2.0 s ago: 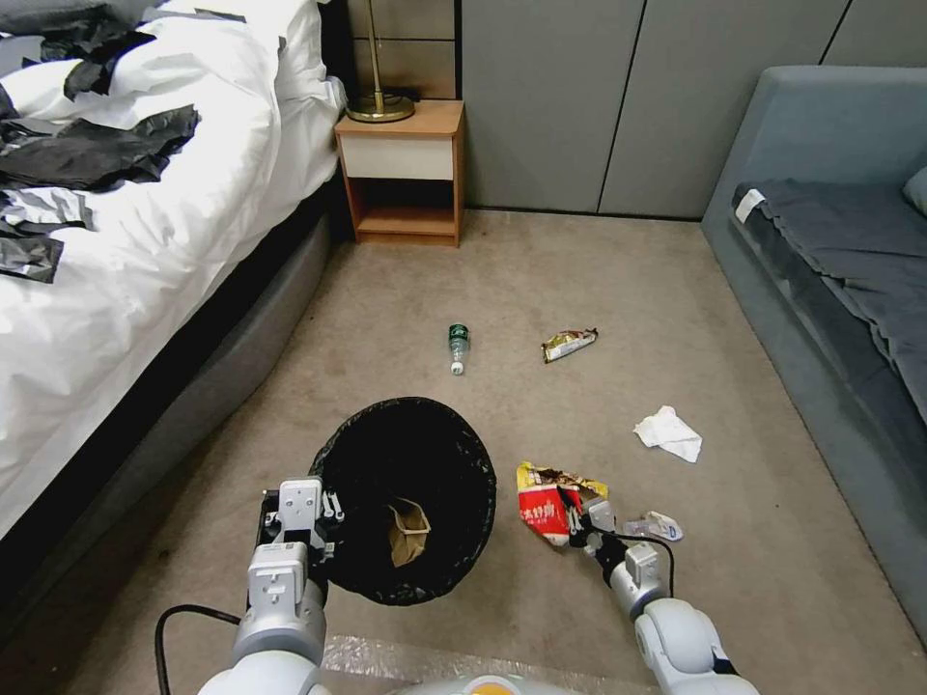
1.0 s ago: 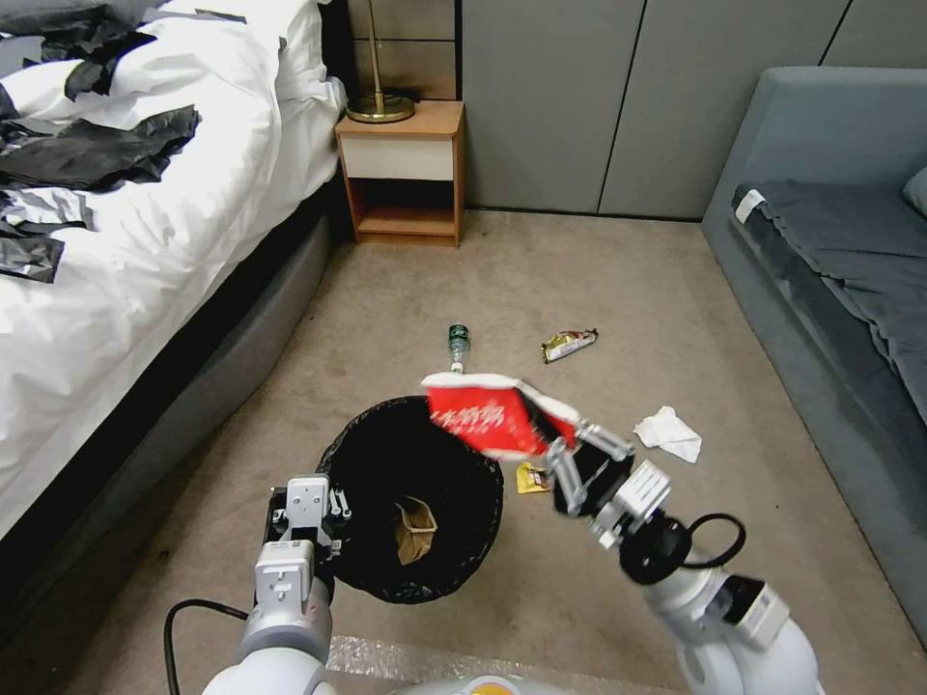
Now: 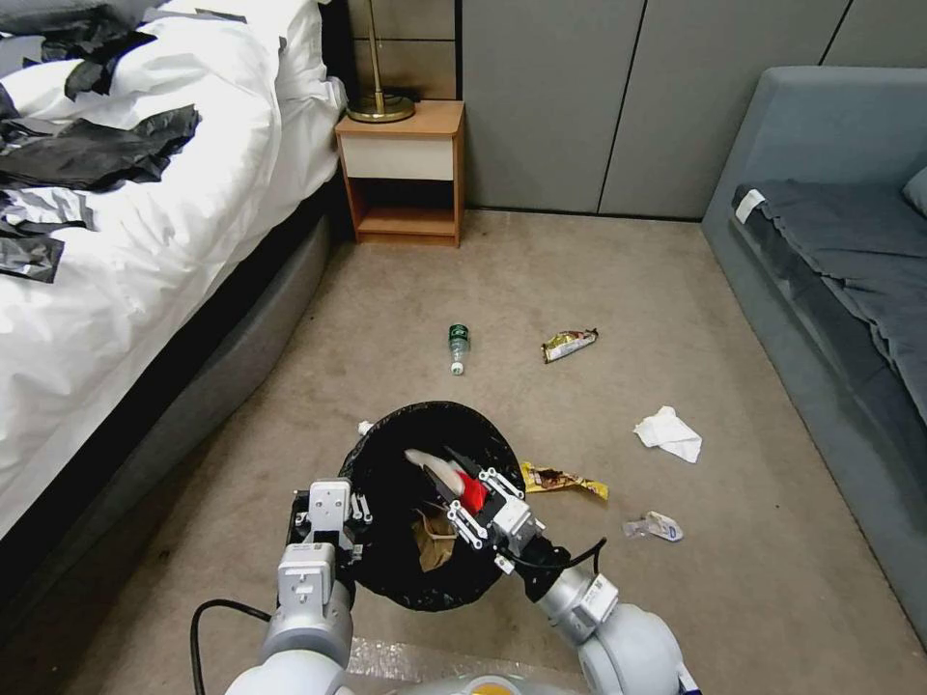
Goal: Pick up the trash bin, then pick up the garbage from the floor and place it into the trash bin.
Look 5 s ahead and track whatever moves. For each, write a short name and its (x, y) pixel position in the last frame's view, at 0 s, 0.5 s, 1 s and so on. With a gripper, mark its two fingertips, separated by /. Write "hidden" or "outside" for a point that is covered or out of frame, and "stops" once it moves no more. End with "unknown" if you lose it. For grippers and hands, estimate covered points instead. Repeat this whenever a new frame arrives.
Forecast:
black trash bin: (430, 505) (427, 508) (418, 503) (414, 499) (412, 503) (406, 510) (403, 511) (404, 511) (408, 513) stops
flattened red paper cup: (450, 481) (437, 500) (425, 496) (423, 495) (420, 499) (413, 504) (411, 505) (411, 505) (415, 505) stops
clear plastic wrapper: (653, 527) (653, 527) (653, 527) (653, 527) (653, 527) (653, 527) (653, 527) (667, 534) (694, 545) (698, 546) (702, 524)
crumpled brown paper: (433, 537) (424, 540) (414, 537) (411, 534) (408, 538) (401, 544) (398, 547) (399, 547) (403, 547) stops
robot's left gripper: (349, 469)/(349, 469) (346, 471)/(346, 471) (334, 467)/(334, 467) (333, 464)/(333, 464) (330, 468)/(330, 468) (323, 475)/(323, 475) (319, 477)/(320, 477) (319, 477)/(320, 477) (324, 477)/(324, 477) stops
robot's right gripper: (447, 453)/(429, 471) (465, 445)/(417, 493) (555, 373)/(476, 420) (697, 395)/(617, 418) (705, 435)/(662, 478) (675, 482)/(649, 528) (638, 495)/(613, 538) (668, 518)/(638, 556) (681, 529)/(656, 559) (678, 534)/(665, 548) (670, 507)/(670, 507)

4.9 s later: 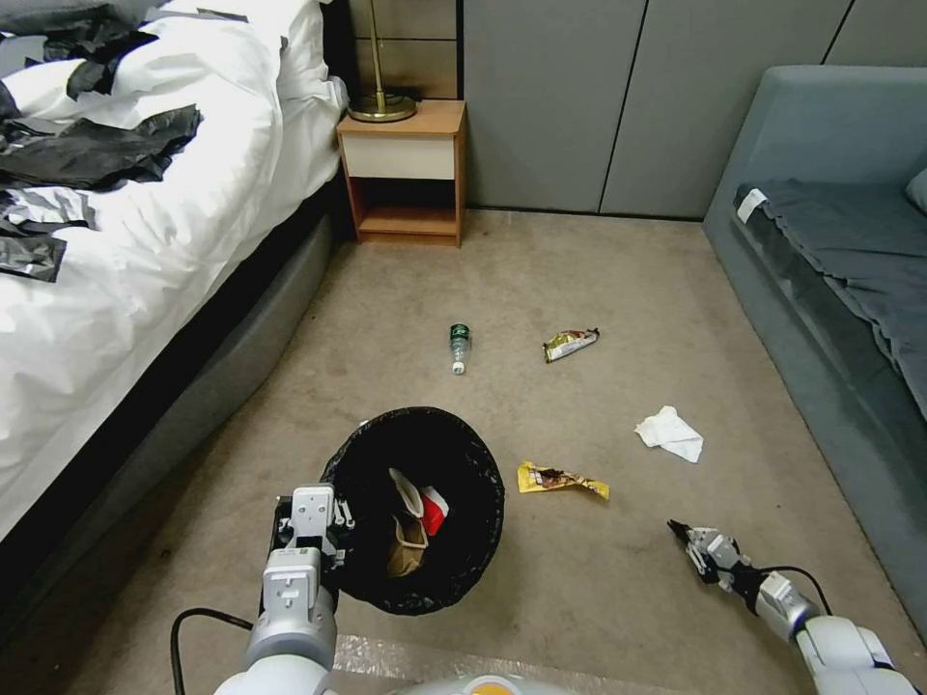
black trash bin: (413, 511) (413, 510) (416, 511) (426, 516) (434, 521) (435, 521) (435, 520) (422, 505) (411, 492) (411, 497) (413, 505)
flattened red paper cup: (420, 504) (420, 502) (425, 504) (434, 509) (440, 514) (441, 515) (440, 514) (431, 501) (423, 489) (423, 494) (422, 501)
clear plastic wrapper: (707, 540) (685, 459) (610, 402) (509, 446) (479, 473) (458, 493) (448, 497) (438, 485) (430, 474) (430, 479) (429, 488)
crumpled brown paper: (408, 544) (407, 544) (412, 546) (421, 549) (426, 555) (427, 556) (427, 555) (418, 540) (410, 527) (410, 533) (410, 542)
robot's left gripper: (329, 475)/(330, 475) (330, 474)/(330, 474) (335, 476)/(335, 476) (347, 479)/(347, 479) (352, 483)/(353, 483) (352, 482)/(353, 482) (351, 481)/(351, 481) (339, 469)/(339, 469) (331, 461)/(331, 461) (330, 466)/(330, 466) (332, 474)/(332, 474)
robot's right gripper: (672, 522)/(671, 523) (644, 436)/(643, 436) (598, 328)/(598, 328) (436, 460)/(436, 460) (434, 467)/(434, 467) (444, 454)/(414, 483) (471, 416)/(407, 472) (652, 386)/(563, 404) (664, 425)/(581, 436) (600, 432)/(557, 473) (578, 481)/(557, 530)

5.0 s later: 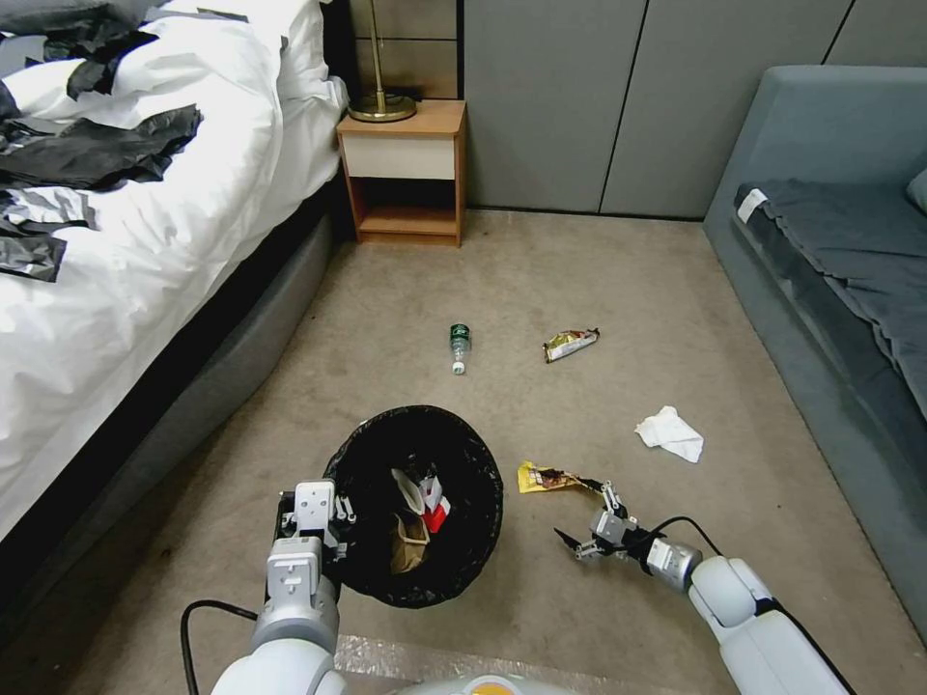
black trash bin: (413, 505) (411, 517) (411, 518) (419, 514) (424, 511) (427, 511) (432, 512) (436, 513) (439, 513) (435, 510) (422, 497)
flattened red paper cup: (422, 501) (419, 513) (419, 513) (425, 508) (431, 505) (433, 505) (439, 506) (443, 508) (446, 507) (441, 506) (432, 494)
clear plastic wrapper: (429, 488) (427, 500) (427, 500) (433, 493) (439, 491) (442, 491) hidden hidden (453, 494) (448, 491) (437, 479)
yellow snack wrapper: (562, 481) (562, 481) (559, 482) (559, 483) (558, 440) (545, 338) (472, 390) (433, 461) (437, 485) (425, 469) (413, 458)
crumpled brown paper: (410, 542) (407, 553) (407, 553) (414, 548) (418, 545) (421, 544) (427, 546) (430, 547) (433, 546) (428, 545) (419, 531)
robot's left gripper: (332, 474)/(332, 474) (330, 483)/(330, 482) (329, 484)/(329, 484) (336, 480)/(337, 480) (341, 476)/(341, 476) (346, 475)/(346, 475) (354, 476)/(354, 476) (356, 479)/(356, 479) (358, 476)/(358, 476) (356, 476)/(356, 476) (342, 465)/(342, 465)
robot's right gripper: (578, 481)/(557, 530) (583, 460)/(557, 499) (569, 469)/(550, 495) (562, 480)/(558, 485) (565, 465)/(565, 465) (563, 345)/(563, 345) (451, 458)/(451, 458) (438, 472)/(432, 478) (454, 459)/(418, 495) (501, 402)/(431, 452) (613, 423)/(524, 438)

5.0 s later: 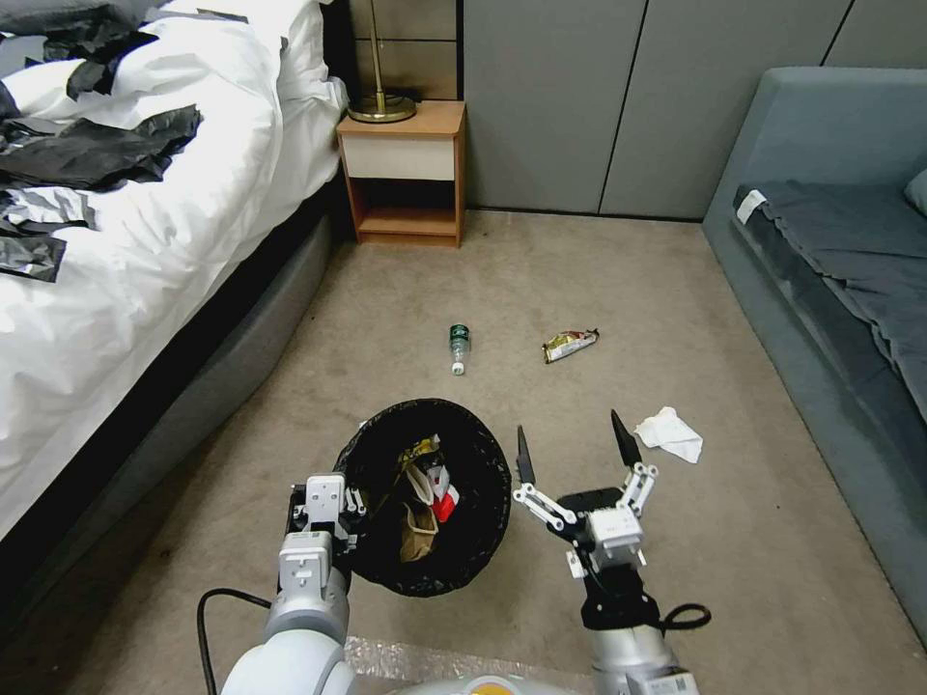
black trash bin: (422, 497) (423, 494) (427, 486) (427, 489) (429, 488) (429, 482) (428, 482) (426, 480) (425, 478) (420, 478) (416, 479)
flattened red paper cup: (432, 494) (433, 490) (438, 479) (440, 482) (442, 479) (443, 474) (443, 473) (441, 471) (439, 469) (435, 470) (431, 472)
clear plastic wrapper: (437, 479) (440, 475) (446, 464) (446, 467) (447, 466) (450, 460) (449, 460) (447, 457) (445, 455) (441, 456) (436, 457)
yellow snack wrapper: (413, 458) (415, 454) (420, 442) (421, 446) (423, 443) (424, 438) (424, 437) (422, 435) (420, 433) (417, 434) (413, 436)
white tissue: (669, 434) (669, 434) (669, 434) (641, 422) (568, 401) (536, 397) (538, 414) (543, 447) (547, 480) stops
crumpled brown paper: (419, 531) (420, 528) (424, 518) (426, 522) (427, 520) (430, 514) (429, 512) (427, 510) (426, 508) (422, 510) (417, 511)
robot's left gripper: (342, 466)/(343, 466) (343, 460)/(343, 460) (346, 453)/(347, 453) (348, 458)/(349, 458) (348, 456)/(349, 456) (348, 452)/(348, 452) (348, 451)/(348, 451) (345, 450)/(345, 450) (345, 450)/(345, 450) (334, 443)/(335, 443) (334, 451)/(335, 451)
robot's right gripper: (611, 419)/(522, 434) (633, 431)/(545, 444) (665, 414)/(578, 429) (673, 409)/(586, 422) (672, 408)/(586, 418) (665, 408)/(580, 418) (665, 409)/(580, 420) (657, 410)/(572, 425) (655, 405)/(571, 425) (581, 436)/(527, 464) (562, 484)/(520, 513)

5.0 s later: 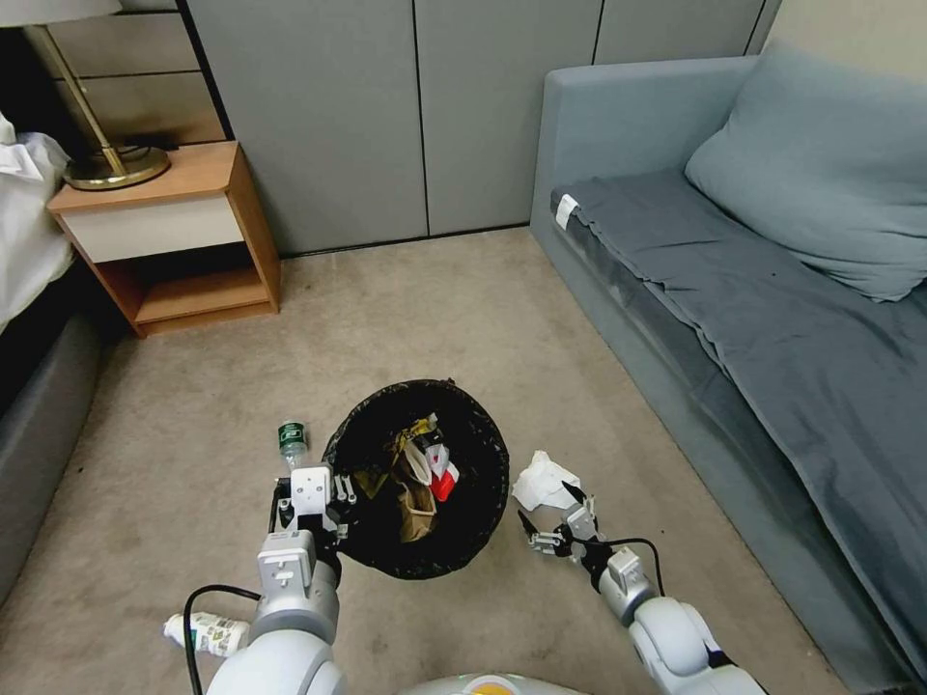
black trash bin: (416, 479) (416, 485) (417, 489) (414, 494) (413, 492) (415, 489) (419, 489) (427, 489) stops
yellow snack wrapper: (413, 436) (412, 441) (413, 445) (410, 447) (408, 446) (411, 444) (414, 444) (424, 443) stops
white tissue: (547, 482) (547, 482) (547, 482) (547, 481) (550, 481) (523, 441) (476, 398) (424, 484) (427, 486) stops
crumpled brown paper: (417, 511) (416, 518) (417, 523) (414, 526) (413, 524) (416, 521) (419, 520) (427, 523) stops
robot's left gripper: (335, 452)/(335, 452) (334, 457)/(334, 457) (334, 461)/(335, 461) (334, 464)/(334, 464) (330, 463)/(330, 463) (333, 458)/(333, 458) (339, 460)/(339, 460) (345, 459)/(346, 459) stops
robot's right gripper: (562, 484)/(520, 513) (573, 484)/(533, 508) (570, 490)/(542, 505) (555, 492)/(551, 494) (558, 490)/(558, 490) (548, 420)/(547, 420) (506, 377)/(506, 377) (440, 487)/(440, 487) (438, 486)/(432, 492) (454, 462)/(420, 498) (517, 394)/(448, 444)

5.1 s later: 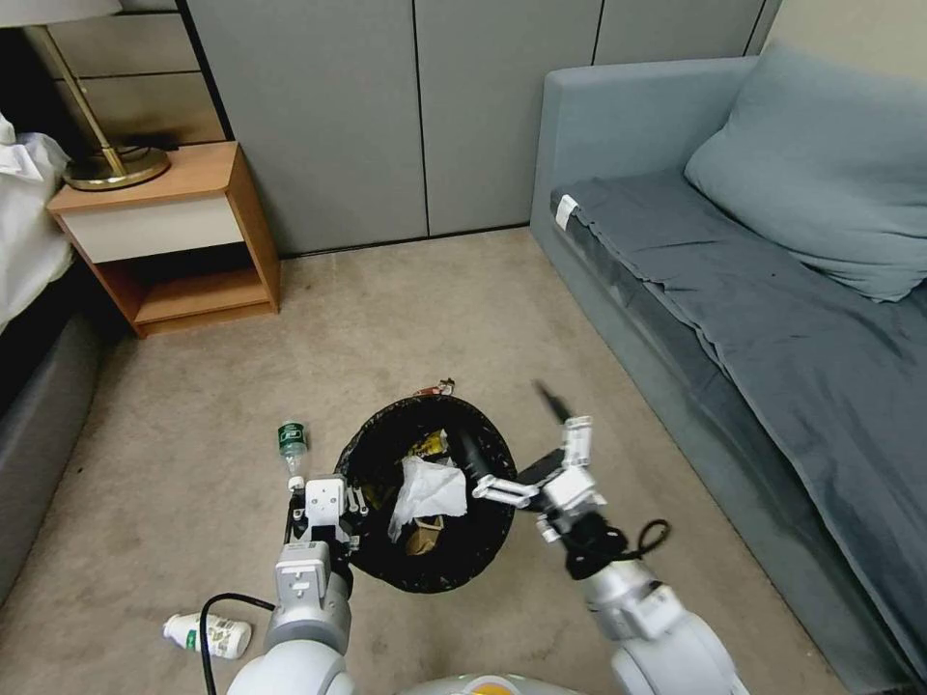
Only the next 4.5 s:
robot's right gripper: (543, 383)/(469, 427) (621, 412)/(545, 433) (618, 405)/(543, 424) (612, 407)/(537, 427) (610, 411)/(536, 431) (611, 412)/(537, 432) (611, 412)/(537, 433) (609, 410)/(536, 433) (611, 469)/(549, 476) (595, 514)/(544, 503)

